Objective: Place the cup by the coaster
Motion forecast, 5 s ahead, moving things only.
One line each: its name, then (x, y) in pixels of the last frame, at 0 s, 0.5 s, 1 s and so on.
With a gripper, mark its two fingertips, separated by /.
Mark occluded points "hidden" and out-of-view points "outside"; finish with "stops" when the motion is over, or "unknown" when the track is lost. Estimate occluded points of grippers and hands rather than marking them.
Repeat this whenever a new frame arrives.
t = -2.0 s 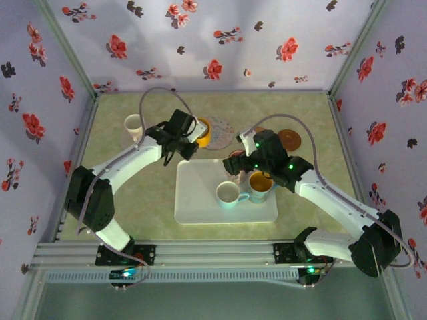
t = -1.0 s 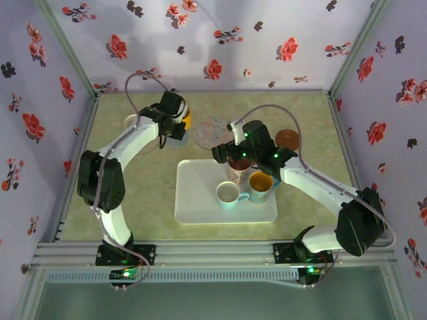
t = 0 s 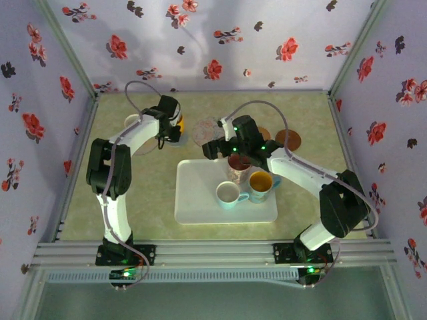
robot's left gripper: (170, 137)/(173, 137) (170, 137)/(173, 138) (169, 141)/(173, 142) (170, 141)/(173, 142) (168, 144)/(175, 145) (164, 144)/(177, 146) (160, 135)/(179, 138) (156, 122)/(179, 125) (169, 138)/(190, 143) (181, 165)/(198, 168) (191, 186)/(203, 186)
robot's right gripper: (205, 146)/(224, 138) (205, 147)/(224, 139) (205, 147)/(224, 140) (206, 148)/(225, 140) (206, 149)/(225, 141) (206, 149)/(224, 141) (207, 148)/(226, 139) (214, 150)/(233, 140) (220, 167)/(240, 155) (229, 189)/(248, 177) (227, 204)/(246, 194)

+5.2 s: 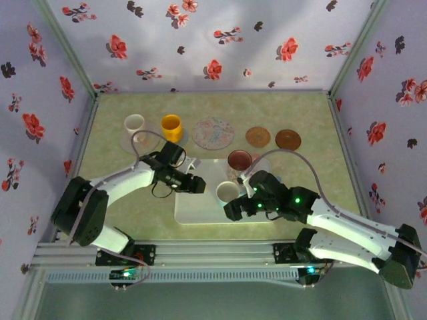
robot's left gripper: (195, 190)/(205, 191) (205, 190)/(209, 190) (208, 188)/(211, 189) (211, 184)/(214, 185) (215, 180)/(218, 180) (216, 176)/(219, 176) (202, 173)/(206, 174) (199, 187)/(202, 188) (206, 192)/(208, 192) (210, 188)/(212, 188) (214, 182)/(216, 183)
robot's right gripper: (227, 208)/(246, 198) (226, 212)/(244, 202) (220, 214)/(238, 204) (217, 215)/(235, 206) (212, 215)/(229, 205) (210, 214)/(226, 203) (220, 208)/(238, 196) (223, 207)/(243, 194) (220, 207)/(239, 194) (218, 209)/(236, 197) (214, 211)/(232, 200)

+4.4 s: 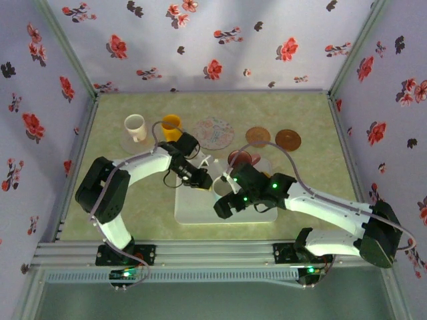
robot's left gripper: (210, 189)/(212, 189) (213, 184)/(215, 184) (216, 177)/(218, 177) (218, 174)/(220, 174) (217, 171)/(221, 171) (209, 164)/(216, 165) (195, 170)/(211, 177) (201, 184)/(217, 197) (209, 193)/(224, 207) (216, 190)/(226, 199) (217, 192)/(224, 198)
robot's right gripper: (219, 209)/(237, 196) (215, 211)/(233, 199) (211, 211)/(229, 201) (208, 212)/(226, 203) (208, 212)/(224, 201) (212, 203)/(229, 189) (241, 199)/(260, 183) (245, 196)/(266, 182) (247, 196)/(268, 182) stops

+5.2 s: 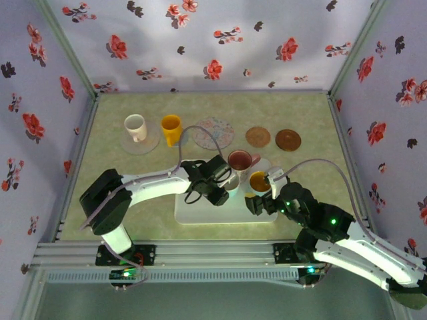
light blue mug with white interior: (228, 185) (228, 183) (225, 185) (215, 173) (205, 161) (203, 136) (205, 129) (208, 128) stops
robot's left gripper: (217, 192)/(223, 198) (217, 194)/(220, 196) (215, 194)/(217, 196) (207, 189)/(209, 191) (195, 170)/(198, 172) (193, 146)/(196, 147) (195, 133)/(198, 135) (200, 133)/(203, 134) stops
robot's right gripper: (248, 194)/(269, 181) (248, 194)/(269, 181) (248, 195)/(269, 182) (244, 194)/(265, 181) (240, 181)/(263, 167) (237, 158)/(261, 148) (232, 138)/(256, 133) (233, 131)/(256, 129) stops

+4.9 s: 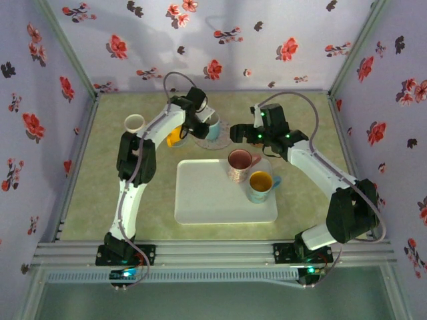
blue patterned mug with yellow interior: (261, 187) (261, 187) (261, 187) (261, 187) (261, 187) (261, 187) (261, 187) (261, 187) (259, 188) (255, 190) (251, 192)
robot's left gripper: (201, 134)/(203, 135) (200, 133)/(205, 136) (197, 134)/(208, 140) (194, 124)/(211, 133) (193, 114)/(211, 124) (190, 125)/(207, 136) (194, 140)/(210, 152) (196, 143)/(211, 156) (197, 143)/(211, 157) (197, 145)/(211, 159) (196, 146)/(210, 161)
robot's right gripper: (234, 132)/(255, 131) (234, 132)/(255, 131) (235, 133)/(256, 133) (238, 136)/(260, 135) (253, 139)/(275, 142) (261, 147)/(282, 154) (259, 155)/(278, 165) (258, 161)/(276, 172) (259, 166)/(277, 178) (251, 174)/(268, 185) (242, 182)/(261, 191)

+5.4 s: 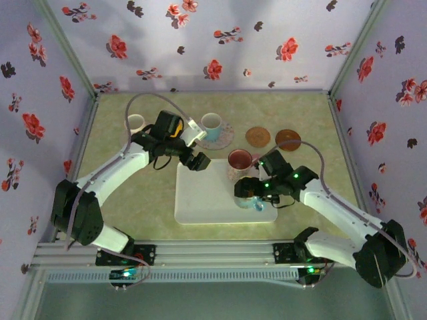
blue patterned mug with yellow interior: (248, 193) (248, 193) (248, 193) (248, 193) (248, 192) (249, 189) (251, 186) (253, 179) (259, 161) (266, 143) (267, 127)
robot's left gripper: (196, 146)/(210, 161) (195, 146)/(209, 162) (193, 149)/(206, 167) (194, 149)/(206, 168) (195, 153)/(206, 172) (196, 153)/(207, 172) (197, 153)/(208, 172) (197, 150)/(208, 170) (197, 138)/(209, 158) (200, 125)/(214, 145) (203, 117)/(217, 136)
robot's right gripper: (237, 193)/(258, 197) (239, 201)/(260, 197) (244, 203)/(261, 198) (250, 206)/(262, 203) (251, 205)/(260, 202) (253, 203)/(257, 202) (254, 204)/(259, 202) (256, 198)/(260, 197) (260, 178)/(265, 177) (268, 158)/(273, 157) (267, 143)/(273, 143)

